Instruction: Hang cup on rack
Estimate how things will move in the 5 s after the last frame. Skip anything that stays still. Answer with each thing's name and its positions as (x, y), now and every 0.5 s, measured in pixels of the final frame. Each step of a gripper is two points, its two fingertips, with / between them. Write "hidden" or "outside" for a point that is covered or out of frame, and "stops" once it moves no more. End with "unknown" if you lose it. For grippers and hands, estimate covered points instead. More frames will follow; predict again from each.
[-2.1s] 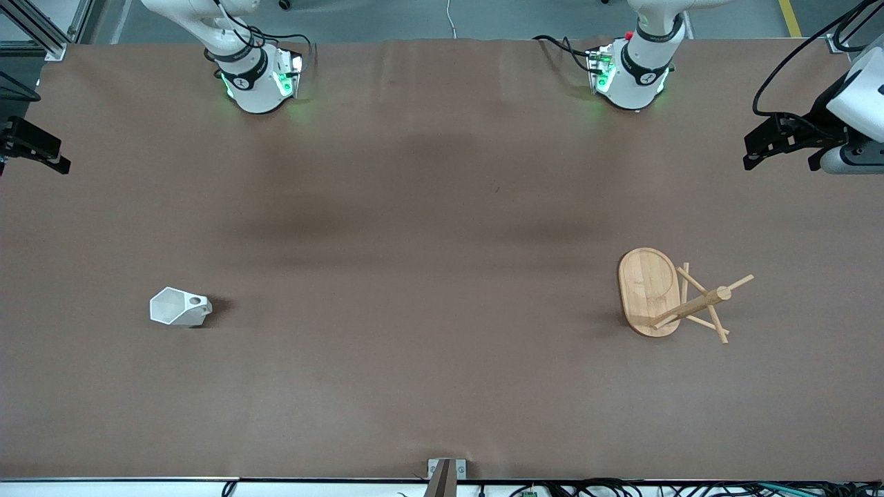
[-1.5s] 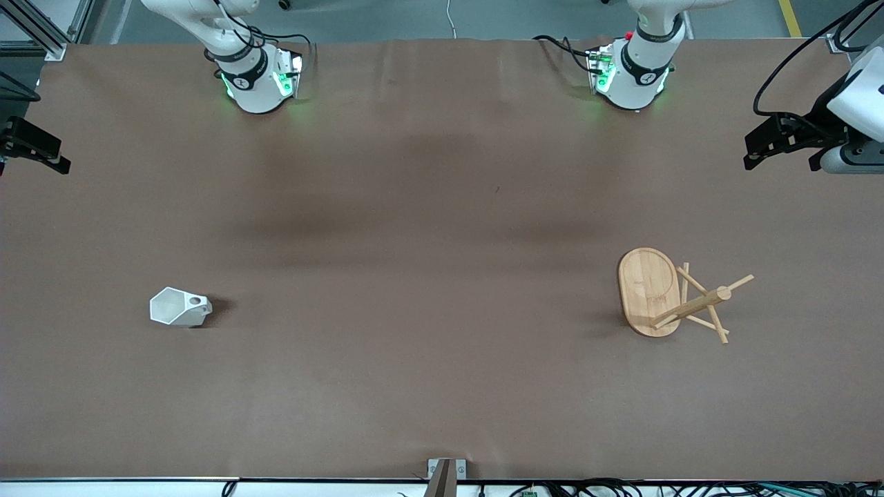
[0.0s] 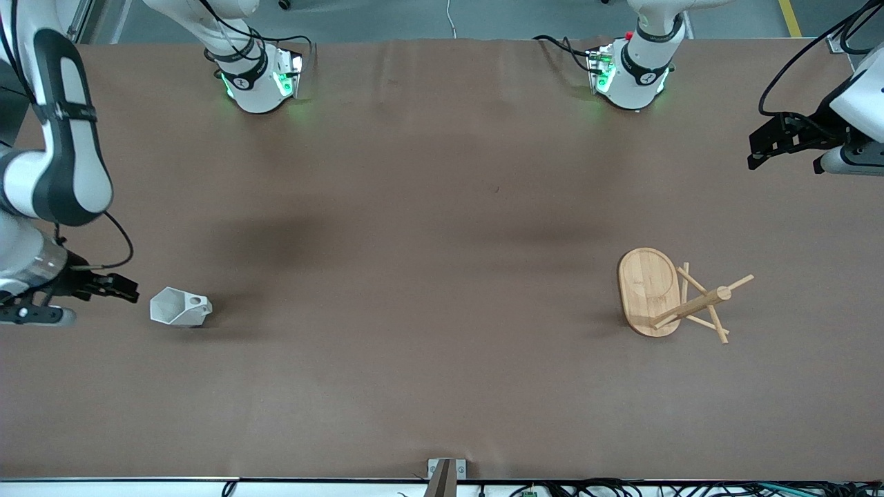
white faceted cup: (180, 308) (180, 308) (180, 308) (178, 309) (176, 311) (178, 317) (259, 313) (318, 277) (361, 230) (402, 184) (406, 161)
robot's left gripper: (754, 164)/(814, 168) (754, 164)/(815, 168) (754, 164)/(814, 168) (759, 164)/(819, 168) (762, 165)/(822, 168) (762, 166)/(824, 170) (728, 171)/(788, 181) (567, 126)/(616, 155) (484, 111)/(521, 148) (459, 108)/(492, 148) (450, 110)/(483, 151)
robot's right gripper: (88, 296)/(132, 298) (118, 305)/(159, 304) (132, 309)/(169, 303) (153, 310)/(172, 306) (154, 312)/(155, 312) (154, 319)/(156, 318) (235, 317)/(236, 317) (339, 288)/(340, 288) (386, 238)/(387, 238) (384, 185)/(385, 184) (389, 166)/(390, 166)

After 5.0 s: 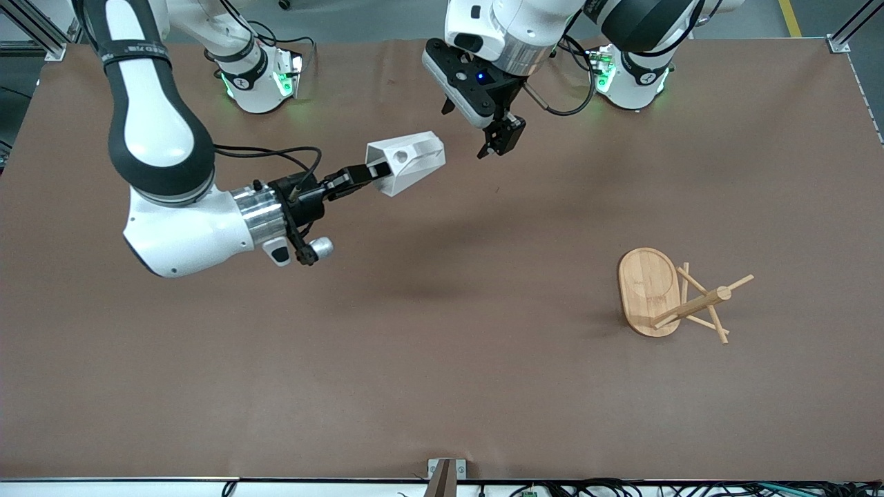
white faceted cup: (405, 162) (426, 142) (429, 141) (430, 142) (433, 147) (449, 165) (482, 202) (511, 225) (540, 241) (579, 256) (610, 267)
robot's left gripper: (450, 110)/(483, 151) (445, 107)/(477, 148) (441, 107)/(473, 147) (441, 114)/(465, 145) (446, 119)/(470, 150) (463, 139)/(491, 167) (493, 165)/(522, 190) (512, 187)/(544, 207) (539, 203)/(573, 216) (568, 221)/(602, 226) (603, 238)/(636, 237)
robot's right gripper: (388, 167)/(389, 166) (410, 148)/(411, 148) (413, 146)/(414, 145) (414, 147)/(414, 147) (414, 149)/(418, 145) (363, 186)/(384, 171) (269, 223)/(299, 213) (210, 244)/(248, 237) (189, 250)/(230, 244) (157, 261)/(203, 258) (97, 270)/(145, 271)

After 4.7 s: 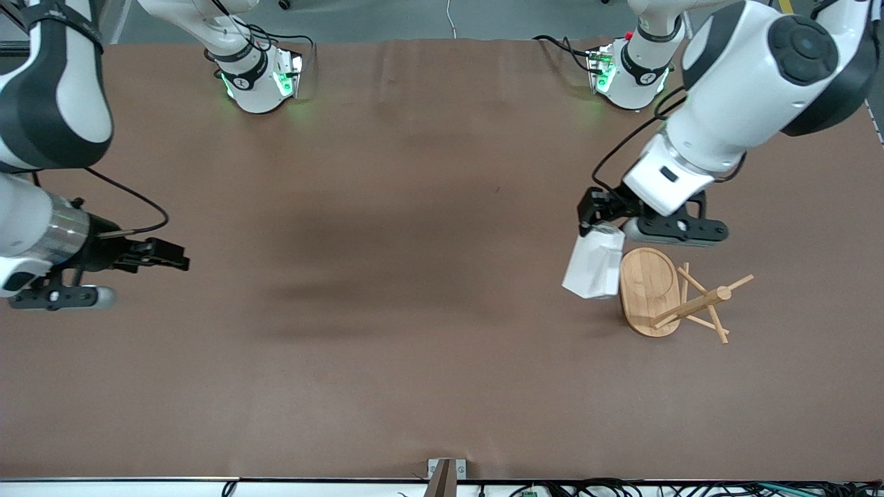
white faceted cup: (595, 262) (618, 269) (624, 252) (639, 245) (649, 243) (657, 245) (661, 249) (664, 253) (670, 256) (678, 258) (687, 259)
robot's left gripper: (587, 230)/(620, 233) (607, 239)/(638, 237) (612, 226)/(642, 222) (630, 218)/(660, 218) (641, 214)/(671, 218) (652, 217)/(683, 221) (656, 222)/(686, 226) (661, 226)/(691, 232) (667, 228)/(697, 235) (679, 229)/(709, 238) (686, 231)/(715, 240)
robot's right gripper: (138, 267)/(185, 265) (85, 270)/(132, 272) (55, 251)/(106, 253) (49, 229)/(101, 231) (12, 215)/(73, 219) (11, 186)/(73, 189) (6, 173)/(68, 175) stops

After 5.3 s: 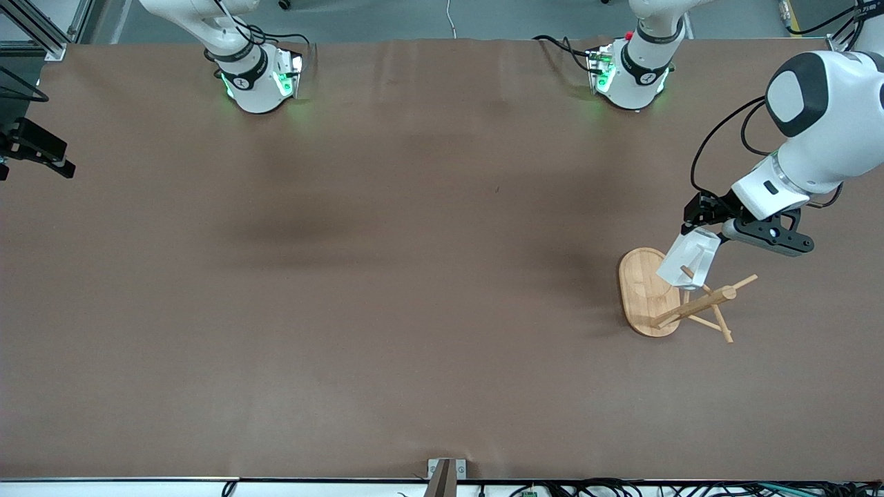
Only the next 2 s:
white faceted cup: (688, 260) (677, 299) stops
robot's left gripper: (686, 231)/(716, 241) (686, 229)/(729, 242) (691, 229)/(736, 239) (699, 211)/(748, 216) (757, 195)/(810, 195)

